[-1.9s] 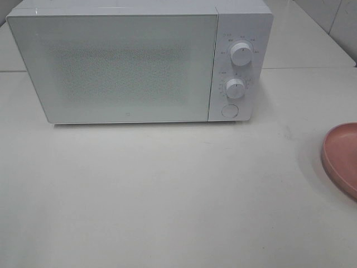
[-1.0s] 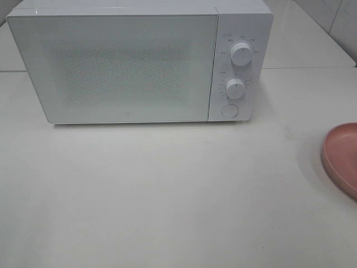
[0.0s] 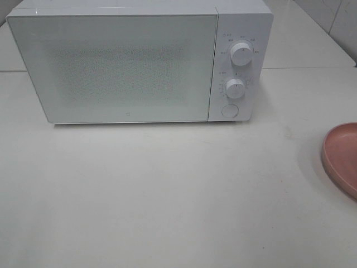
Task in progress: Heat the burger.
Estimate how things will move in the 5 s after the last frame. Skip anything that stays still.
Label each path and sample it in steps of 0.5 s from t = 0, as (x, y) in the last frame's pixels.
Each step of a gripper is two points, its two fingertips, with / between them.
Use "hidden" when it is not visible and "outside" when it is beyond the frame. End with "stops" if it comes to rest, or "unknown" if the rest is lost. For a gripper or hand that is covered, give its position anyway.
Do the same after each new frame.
robot gripper: outside outside outside (334, 44)/(337, 40) (320, 58)/(324, 55) (295, 91)/(299, 89) (271, 116)/(276, 114) (252, 113)/(257, 112) (263, 108)/(267, 106) (268, 111)/(271, 111) (268, 116)/(268, 121)

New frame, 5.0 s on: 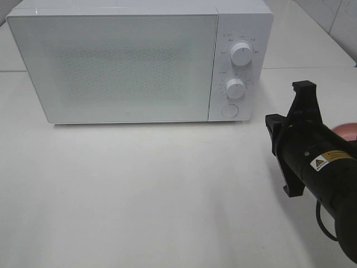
white microwave door: (119, 69) (119, 69) (119, 69) (119, 69) (119, 69) (119, 69) (119, 69) (119, 69) (119, 69) (114, 74) (90, 99)
robot gripper: (268, 116)/(268, 121) (262, 120)/(262, 125) (248, 119)/(248, 124) (240, 115)/(240, 119) (235, 109)/(235, 113) (231, 107)/(231, 112) stops

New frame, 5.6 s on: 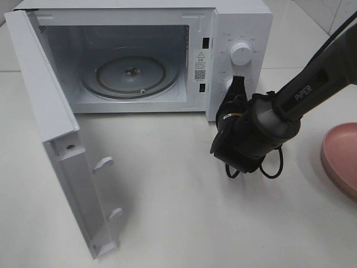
white microwave door: (60, 130) (38, 140) stops
robot gripper: (228, 109)/(228, 113) (227, 108)/(227, 112) (227, 107)/(227, 111) (229, 113)/(231, 117) (230, 115)/(233, 118) (222, 131)/(225, 134) (260, 158)/(271, 158) (292, 181)/(312, 178) (303, 177)/(332, 170) (309, 147)/(350, 134) (315, 158)/(356, 145)

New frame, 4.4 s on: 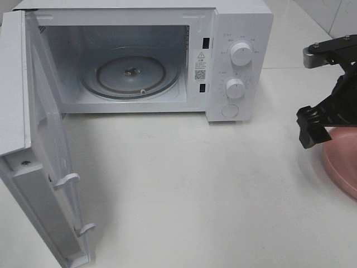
pink plate: (350, 160) (350, 160) (350, 160) (350, 160) (350, 160) (350, 160) (351, 160) (354, 157) hidden hidden (348, 152)
robot gripper: (308, 145)/(349, 132) (315, 155)/(356, 142) (312, 171)/(356, 157) (307, 180)/(349, 169) (321, 179)/(340, 172) (328, 179)/(336, 173) (332, 181)/(339, 175) (338, 178)/(345, 172) (349, 190)/(354, 183) (352, 198)/(356, 191) (349, 192)/(353, 193)

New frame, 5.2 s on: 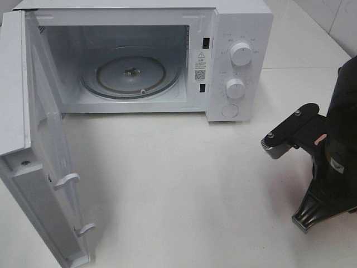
pink plate: (348, 152) (339, 151) (322, 150) (310, 151) (298, 152) (286, 153) (262, 156) (237, 156) (214, 161) (200, 162) (185, 155)
burger: hidden hidden hidden hidden hidden (307, 132) (277, 132) (245, 127) (217, 128) (202, 127) (185, 119)
robot gripper: (347, 188)/(351, 194) (343, 174)/(346, 182) (331, 164)/(334, 173) (323, 157)/(326, 168) (316, 150)/(318, 163) (308, 143)/(310, 157) (284, 143)/(286, 157) (259, 139)/(262, 154) (239, 141)/(243, 155) (227, 140)/(231, 154) (213, 131)/(218, 145)

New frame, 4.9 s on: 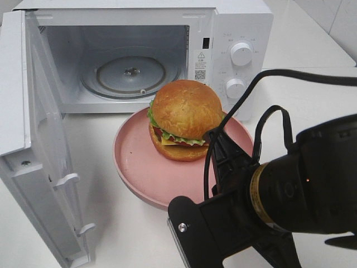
pink plate: (185, 156) (184, 151) (177, 150) (182, 138) (174, 120) (158, 111) (144, 100) (136, 96) (129, 86) (122, 75) (116, 65)
burger: (186, 120) (180, 116) (176, 116) (182, 107) (176, 90) (161, 84) (150, 75) (142, 71) (135, 63) (128, 54) (121, 45)
robot gripper: (213, 134)/(218, 147) (214, 121)/(219, 134) (215, 114)/(219, 127) (220, 105)/(224, 118) (211, 90)/(215, 102) (189, 82)/(192, 94) (171, 72)/(174, 84) (159, 68)/(162, 79) (150, 60)/(153, 70) (141, 50)/(145, 61) (133, 41)/(137, 51)

